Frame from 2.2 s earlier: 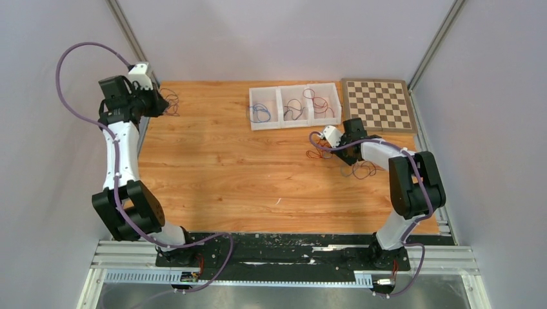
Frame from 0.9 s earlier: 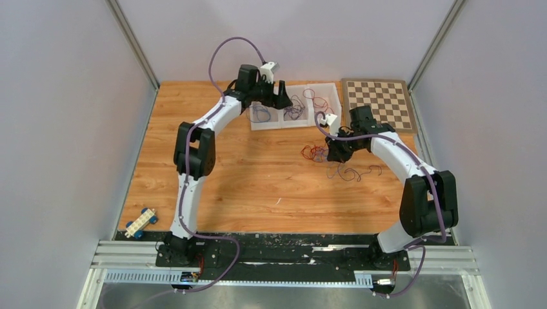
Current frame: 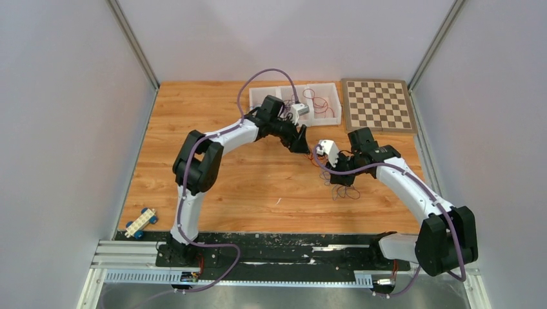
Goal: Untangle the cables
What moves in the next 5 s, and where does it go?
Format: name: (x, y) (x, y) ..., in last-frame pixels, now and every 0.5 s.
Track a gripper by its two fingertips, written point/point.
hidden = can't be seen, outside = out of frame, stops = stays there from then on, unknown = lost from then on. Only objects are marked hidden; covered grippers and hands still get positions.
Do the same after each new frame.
red cable: (317, 156) (303, 157) (271, 153) (223, 141) (240, 135) (274, 130) (281, 123) (293, 119) (307, 112) (323, 102) (324, 102)
purple cable: (344, 188) (351, 183) (359, 182) (366, 182) (361, 174) stops
blue cable: (332, 178) (336, 174) (343, 175) (352, 181) stops
robot's left gripper: (303, 144)/(310, 153) (310, 153)/(316, 157) (254, 137)/(254, 137) (193, 128)/(193, 128) (230, 109)/(230, 109) (263, 91)/(263, 91) (267, 87)/(267, 87) (265, 100)/(265, 100) (263, 123)/(273, 129) (232, 113)/(245, 114) (232, 117)/(244, 118)
robot's right gripper: (330, 182)/(331, 182) (337, 180)/(338, 180) (357, 186)/(358, 185) (361, 184)/(362, 184) (322, 153)/(333, 134) (281, 146)/(284, 126) (269, 139)/(271, 126) (278, 123)/(278, 122) (297, 100)/(297, 99) (315, 92)/(315, 92) (320, 88)/(320, 88)

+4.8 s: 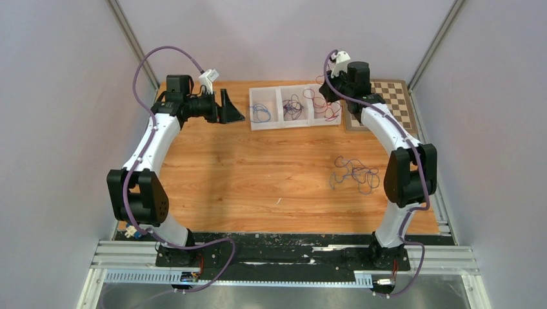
robot's right gripper: (321, 90)/(321, 90) (315, 78)/(316, 78) (314, 109)/(327, 101) (321, 80)/(332, 75) (308, 91)/(318, 86) (312, 92)/(315, 90) (322, 103)/(322, 103) (314, 87)/(322, 84) (310, 90)/(314, 88) (316, 94)/(316, 94) (319, 102)/(324, 101)

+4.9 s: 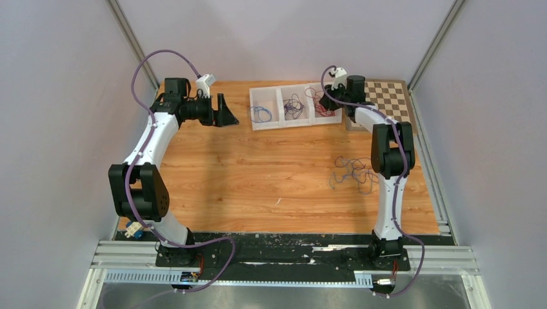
purple cable: (359, 173) (359, 171) (358, 171) (322, 166) (296, 163) (295, 161) (294, 160) (300, 160) (315, 159) (321, 151) (327, 154)
blue cable: (352, 178) (352, 178) (352, 178) (317, 173) (291, 170) (290, 168) (288, 166) (279, 168) (263, 172) (247, 167) (240, 166)
robot's left gripper: (225, 121)/(238, 122) (225, 119)/(238, 122) (245, 127)/(256, 137) (244, 139)/(255, 151) (271, 157)/(277, 173) (282, 159)/(289, 172) (290, 157)/(290, 157) (276, 156)/(276, 156) (255, 170)/(255, 170) (235, 168)/(235, 168) (225, 167)/(225, 167)
robot's right gripper: (320, 102)/(323, 101) (323, 104)/(340, 92) (354, 173)/(368, 160) (328, 165)/(328, 165) (298, 159)/(298, 158) (297, 158)/(297, 157) (298, 153)/(298, 153) (315, 158)/(316, 157) (340, 158)/(340, 158) (367, 153)/(368, 153) (385, 152)/(386, 151)

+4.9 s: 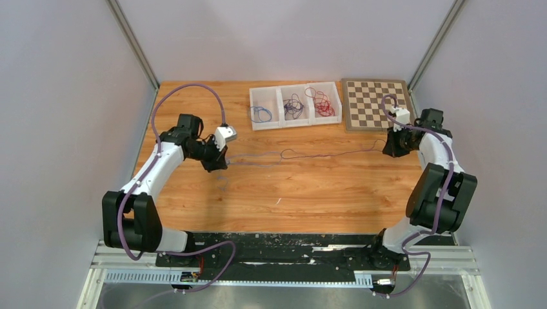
purple cable: (325, 154) (340, 154) (349, 155) (347, 156) (351, 157) (371, 160) (368, 162) (350, 162) (325, 144) (311, 127) (312, 120)
blue cable: (241, 166) (237, 166) (233, 166) (227, 166) (226, 165) (236, 158) (250, 166) (260, 168) stops
robot's left gripper: (227, 167)/(227, 167) (219, 167)/(219, 167) (216, 168)/(216, 168) (207, 168)/(207, 168) (198, 172)/(198, 172) (227, 165)/(227, 165) (238, 148)/(241, 151) (237, 156)/(248, 167) (286, 145)/(291, 166) (305, 137)/(310, 149) (310, 119)/(319, 135)
robot's right gripper: (383, 151)/(383, 151) (401, 149)/(402, 149) (408, 156)/(408, 156) (414, 156)/(414, 156) (413, 156)/(414, 156) (390, 143)/(391, 142) (381, 143)/(382, 143) (356, 150)/(357, 150) (332, 115)/(332, 115) (325, 98)/(325, 98) (325, 92)/(325, 92)

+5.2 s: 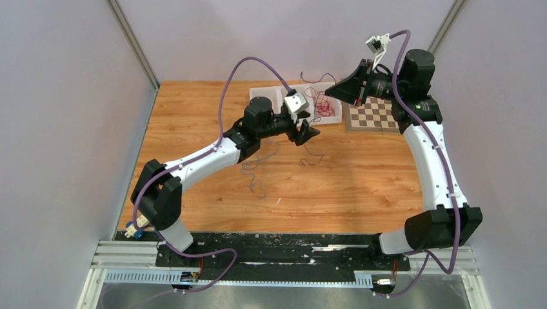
purple cable: (313, 117) (315, 126) (315, 129) (314, 132) (313, 136) (315, 136) (317, 135) (316, 136) (312, 151) (306, 155) (304, 157)
robot's left gripper: (311, 116)/(321, 132) (318, 127)/(318, 127) (315, 103)/(315, 103) (320, 82)/(320, 82) (318, 87)/(318, 87) (321, 90)/(321, 90) (316, 86)/(316, 86) (294, 88)/(305, 95) (291, 108)/(290, 137) (303, 122)/(300, 148) (304, 130)/(302, 144)
robot's right gripper: (325, 92)/(325, 91) (337, 92)/(337, 91) (337, 139)/(338, 139) (323, 149)/(325, 145) (345, 120)/(362, 101) (305, 111)/(318, 90) (303, 104)/(306, 100) (303, 120)/(303, 119) (299, 143)/(299, 142) (292, 154)/(292, 153) (291, 156)/(291, 155)

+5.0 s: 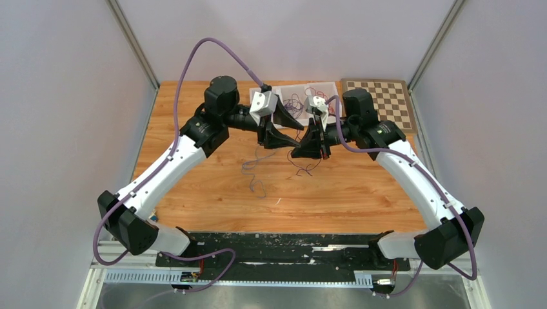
purple cable: (304, 157) (304, 158) (316, 153) (304, 102) (300, 88) (297, 83) (296, 78) (300, 78) (301, 82) stops
robot's left gripper: (304, 129)/(301, 145) (305, 134)/(305, 134) (305, 106)/(305, 106) (301, 68)/(301, 68) (301, 43)/(301, 43) (293, 51)/(293, 51) (293, 38)/(293, 38) (296, 34)/(296, 34) (299, 48)/(299, 48) (297, 47)/(297, 47) (303, 51)/(303, 51)
robot's right gripper: (291, 156)/(291, 155) (291, 156)/(291, 156) (301, 161)/(305, 143) (336, 122)/(353, 110) (342, 118)/(361, 107) (341, 120)/(358, 111) (311, 83)/(331, 63) (287, 59)/(309, 40) (292, 68)/(314, 48) (301, 103)/(319, 80) (298, 70)/(314, 56)

